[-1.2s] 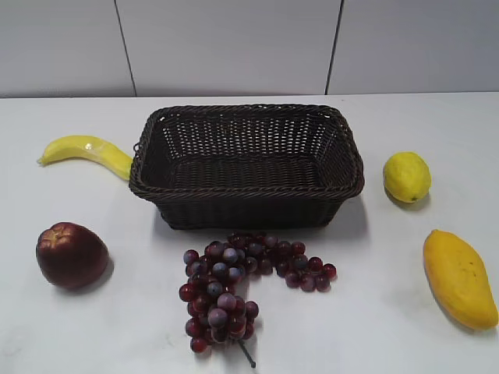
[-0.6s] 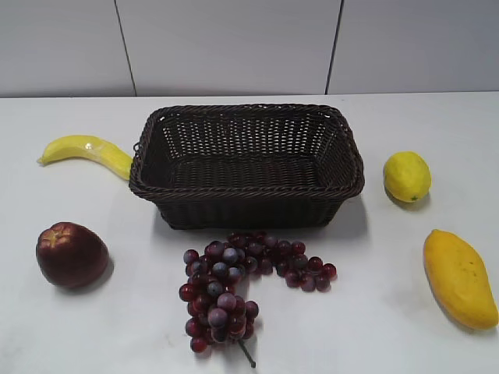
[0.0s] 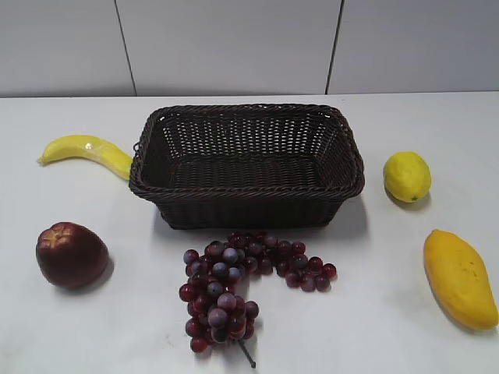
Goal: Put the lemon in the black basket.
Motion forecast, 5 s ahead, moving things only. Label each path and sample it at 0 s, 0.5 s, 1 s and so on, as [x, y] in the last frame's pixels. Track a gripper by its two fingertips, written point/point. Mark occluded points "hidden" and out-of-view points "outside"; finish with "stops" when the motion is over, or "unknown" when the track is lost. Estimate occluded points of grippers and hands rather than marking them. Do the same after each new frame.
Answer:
yellow lemon: [407, 177] [407, 177] [407, 177] [412, 171] [396, 126] [352, 82] [318, 105] [285, 127] [280, 149] [288, 166] [286, 165]
robot's right gripper: outside [486, 151]/outside [396, 166]/[442, 164] [382, 182]/[422, 180] [395, 142]/[434, 139] [277, 88]/[312, 87] [255, 157]/[287, 144] [253, 114]/[290, 100] [272, 116]/[308, 99] outside outside

